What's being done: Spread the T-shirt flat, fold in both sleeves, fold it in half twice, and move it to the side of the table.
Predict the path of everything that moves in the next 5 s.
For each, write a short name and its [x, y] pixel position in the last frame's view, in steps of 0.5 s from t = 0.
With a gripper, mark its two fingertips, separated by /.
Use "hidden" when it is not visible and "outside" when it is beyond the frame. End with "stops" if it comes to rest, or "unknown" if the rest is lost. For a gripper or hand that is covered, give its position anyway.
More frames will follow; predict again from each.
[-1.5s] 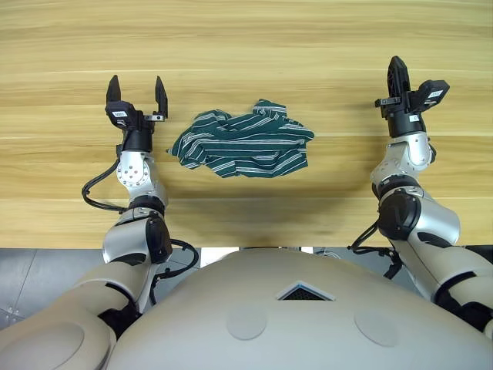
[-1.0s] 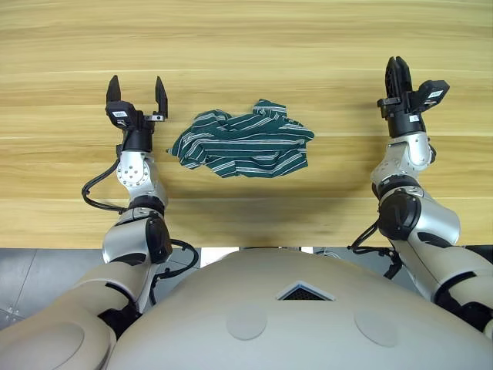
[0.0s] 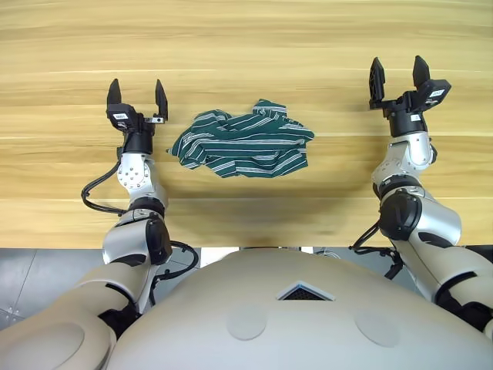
green striped T-shirt: [245, 143] [245, 143] [245, 143] [245, 143] [245, 143] [245, 143] [245, 143] [249, 135] [260, 116] [250, 79] [257, 45]
left gripper: [116, 79]/[159, 79] [115, 78]/[158, 79] [114, 77]/[157, 78] [127, 92]/[165, 99] [149, 116]/[181, 134] [171, 140]/[196, 170] [184, 144]/[197, 159] [185, 134]/[189, 139] [178, 88]/[180, 98] [145, 16]/[150, 18] [145, 0]/[151, 0]
right gripper: [376, 57]/[418, 55] [346, 99]/[372, 86] [317, 141]/[326, 117] [305, 154]/[308, 131] [305, 148]/[307, 134] [304, 142]/[306, 137] [304, 142]/[306, 137] [311, 117]/[313, 111] [326, 54]/[330, 45] [340, 34]/[342, 25] [355, 6]/[357, 5]

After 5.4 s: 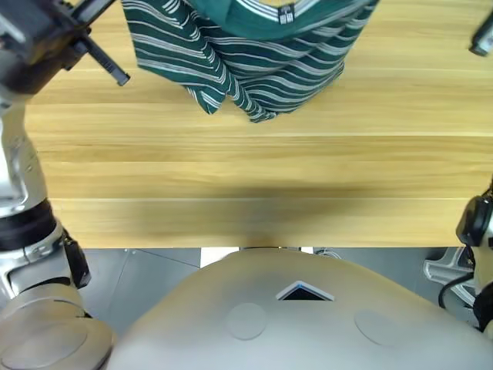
green striped T-shirt: [250, 42] [245, 62] hidden hidden [248, 72] [256, 125] [253, 130] stops
left gripper: [131, 0]/[137, 0] outside outside outside [193, 98]/[193, 103] [201, 189]/[201, 193] [194, 191]/[194, 198] [161, 176]/[163, 183] [121, 165]/[126, 166] [134, 163]/[139, 164] [148, 162]/[153, 162]
right gripper: outside outside outside outside [333, 116]/[334, 111] [336, 179]/[335, 172] [331, 182]/[332, 168] [311, 153]/[313, 138] [281, 126]/[281, 122] [275, 127]/[275, 123] [275, 126]/[275, 122]

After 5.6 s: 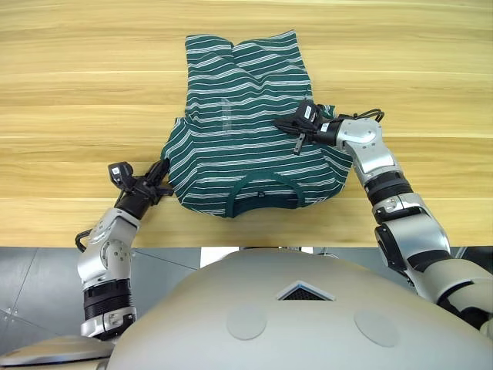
left gripper: [164, 160]/[169, 160] [150, 141]/[155, 142] [195, 155]/[200, 158] [214, 167]/[220, 172] [211, 169]/[226, 178] [166, 144]/[188, 152] [163, 125]/[187, 134] [184, 116]/[207, 130] [172, 91]/[200, 103] [176, 116]/[202, 128] [189, 142]/[211, 155]
right gripper: [274, 125]/[274, 121] [274, 123]/[274, 119] [272, 121]/[272, 117] [269, 120]/[269, 116] [268, 119]/[268, 116] [269, 119]/[269, 116] [268, 118]/[268, 115] [267, 118]/[267, 115] [285, 96]/[286, 92] [337, 118]/[338, 114] [358, 143]/[361, 139]

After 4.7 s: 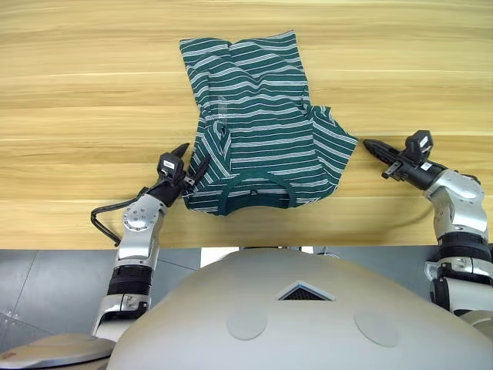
left gripper: [189, 143]/[210, 156] [190, 142]/[211, 155] [191, 141]/[213, 154] [192, 141]/[215, 154] [193, 142]/[215, 154] [184, 142]/[206, 155] [159, 141]/[183, 157] [133, 140]/[160, 159] [135, 146]/[155, 171] [172, 159]/[177, 190] [190, 154]/[193, 184]
right gripper: [363, 143]/[364, 140] [354, 144]/[359, 138] [345, 145]/[354, 136] [340, 143]/[346, 135] [325, 144]/[327, 139] [312, 149]/[317, 140] [331, 146]/[341, 128] [351, 143]/[365, 117] [353, 153]/[364, 122] [332, 177]/[328, 147] [313, 178]/[305, 151]

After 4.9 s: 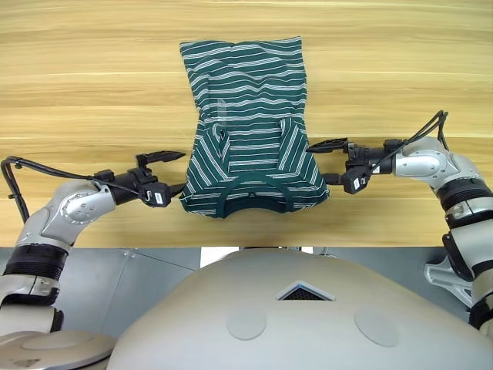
green striped T-shirt: [251, 128] [251, 128] [251, 128] [255, 145] [258, 152] [255, 126] [252, 111] [251, 106] stops
left gripper: [186, 154]/[190, 184] [206, 151]/[206, 183] [208, 171]/[207, 181] [209, 190]/[208, 201] [207, 195]/[205, 205] [193, 142]/[194, 150] [191, 101]/[194, 107] [186, 100]/[191, 104] [160, 92]/[176, 86] [147, 89]/[174, 84] [183, 108]/[222, 131]
right gripper: [314, 178]/[307, 150] [309, 178]/[300, 156] [303, 177]/[300, 171] [318, 192]/[313, 186] [328, 193]/[323, 185] [321, 136]/[320, 128] [312, 96]/[312, 88] [311, 97]/[316, 89] [318, 89]/[337, 82] [325, 78]/[356, 70] [329, 68]/[355, 50]

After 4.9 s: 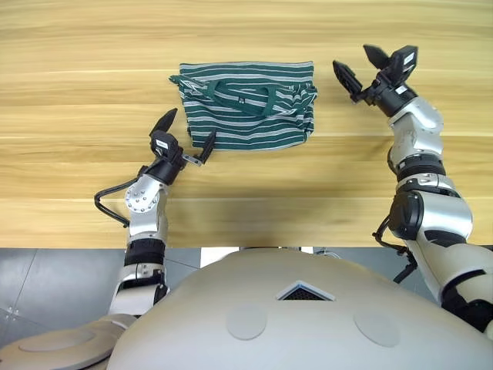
green striped T-shirt: [248, 105] [248, 105] [248, 106] [249, 109] [250, 111] [251, 112] [252, 113] [253, 113] [252, 113] [266, 117] [280, 121]
left gripper: [176, 108]/[215, 131] [207, 107]/[250, 133] [212, 120]/[250, 136] [217, 128]/[255, 143] [223, 132]/[260, 149] [225, 121]/[266, 140] [196, 93]/[246, 108] [129, 74]/[185, 76] [129, 76]/[185, 77] [132, 76]/[187, 77] [136, 77]/[189, 77]
right gripper: [334, 61]/[364, 45] [308, 95]/[319, 71] [288, 138]/[291, 119] [276, 129]/[277, 123] [285, 93]/[287, 90] [289, 69]/[292, 66] [271, 76]/[275, 73] [243, 97]/[246, 94] [243, 99]/[246, 96] [256, 99]/[259, 96] [269, 99]/[272, 96]

